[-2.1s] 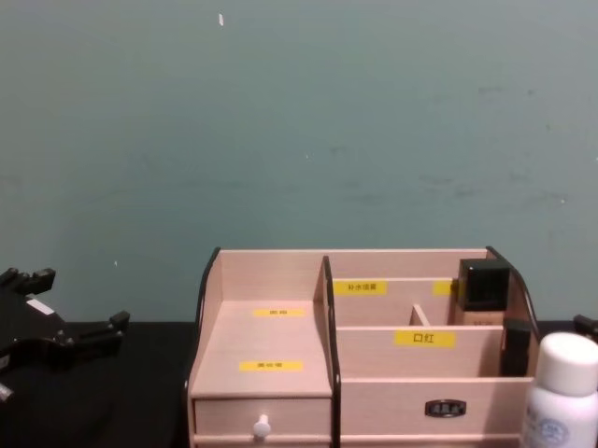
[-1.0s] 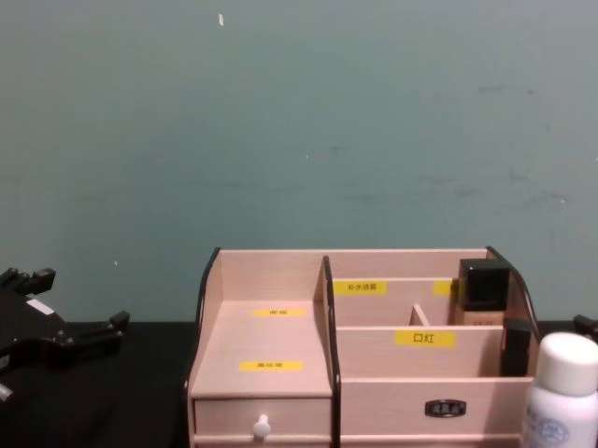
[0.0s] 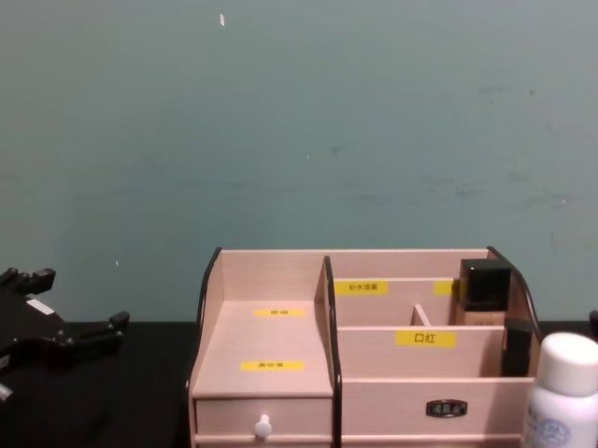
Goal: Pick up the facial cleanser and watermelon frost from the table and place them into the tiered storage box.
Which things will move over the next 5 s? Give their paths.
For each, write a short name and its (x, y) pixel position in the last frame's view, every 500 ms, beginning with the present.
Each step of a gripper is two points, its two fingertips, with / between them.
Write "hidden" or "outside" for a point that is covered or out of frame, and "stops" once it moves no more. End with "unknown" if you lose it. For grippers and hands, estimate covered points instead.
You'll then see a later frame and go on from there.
robot's right gripper: outside (592, 304)/outside (558, 320)/outside (546, 360)/outside (546, 393)/outside (519, 407)/(582, 358) (497, 413)/(559, 367) (492, 412)/(553, 365) (492, 412)/(554, 365) (502, 402)/(542, 371) (503, 400)/(540, 372)

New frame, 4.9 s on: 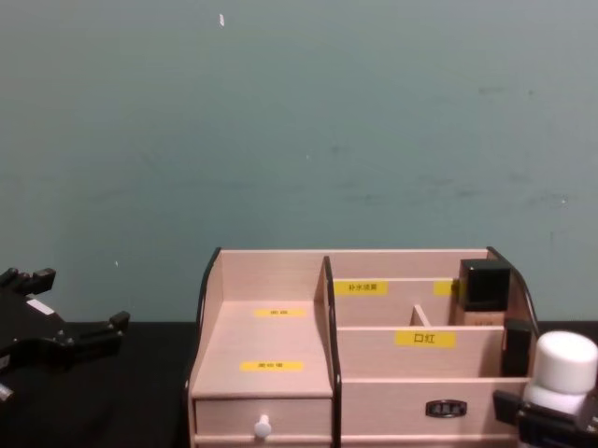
white spray bottle: (553, 443) (548, 440) (539, 388) (512, 288) (461, 226) (409, 193) (385, 206) (370, 233) (372, 241) (372, 238) (369, 234)
robot's right gripper: (503, 400)/(540, 372) (497, 399)/(533, 370) (486, 352)/(521, 323) (463, 251)/(497, 226) (409, 186)/(443, 163) (364, 161)/(397, 140) (345, 173)/(375, 155) (327, 198)/(359, 180) (327, 209)/(359, 189) (331, 205)/(363, 186) (326, 202)/(358, 185)

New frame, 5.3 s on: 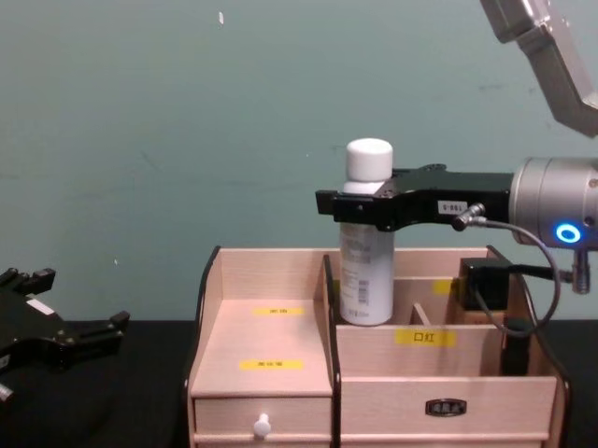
white spray bottle: (367, 232) (369, 232) (372, 232) (372, 236) (370, 247) (369, 259) (371, 280) (375, 291) stops
robot's right gripper: (323, 199)/(355, 182) (324, 193)/(355, 176) (326, 192)/(357, 176) (330, 202)/(361, 186) (327, 213)/(357, 197) (327, 227)/(356, 211) (325, 230)/(356, 213) (318, 234)/(367, 208) (323, 187)/(373, 161) (348, 139)/(397, 110) (396, 192)/(443, 156)

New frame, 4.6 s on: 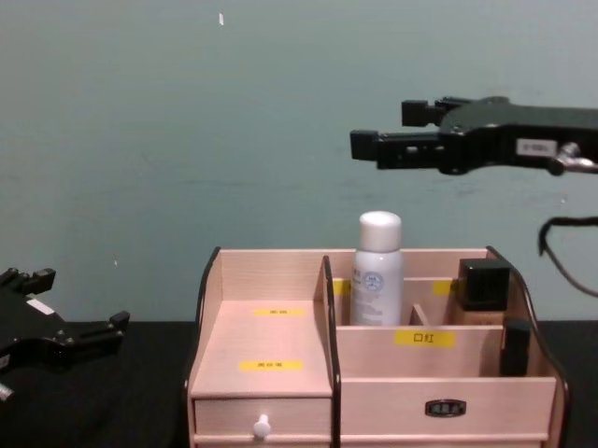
robot's right gripper: (354, 141)/(404, 110) (402, 210)/(449, 173) (403, 333)/(451, 282) (392, 396)/(442, 338) (392, 430)/(442, 367) outside/(425, 421) outside/(417, 444) outside outside outside outside

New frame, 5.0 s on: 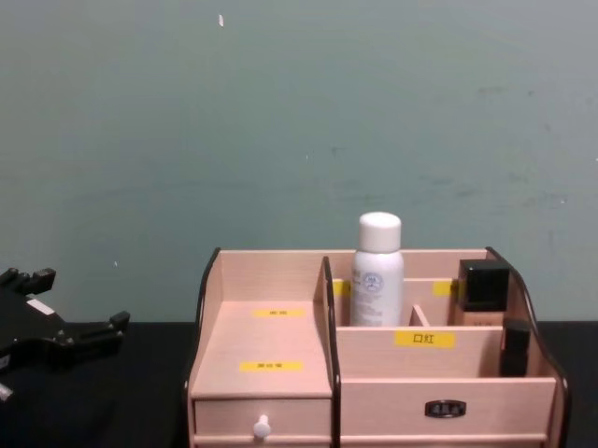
white cream jar with blue lid: hidden hidden hidden hidden hidden hidden hidden hidden hidden (421, 419) (389, 376)
robot's right gripper: outside outside outside outside outside outside outside outside outside outside/(447, 413) (351, 360)/(396, 330)

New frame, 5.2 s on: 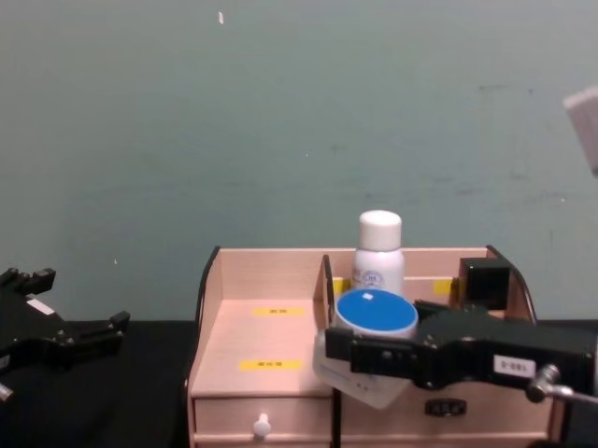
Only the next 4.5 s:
white cream jar with blue lid: (368, 347) (341, 327) (316, 312) (296, 310) (280, 319) (274, 328) (268, 336) stops
robot's right gripper: (333, 338)/(378, 312) (308, 317)/(352, 295) (285, 302)/(331, 283) (264, 296)/(312, 280) (245, 310)/(292, 292) (237, 320)/(284, 301) (234, 330)/(281, 309) (235, 326)/(283, 306) (236, 326)/(283, 306) (230, 327)/(289, 303)

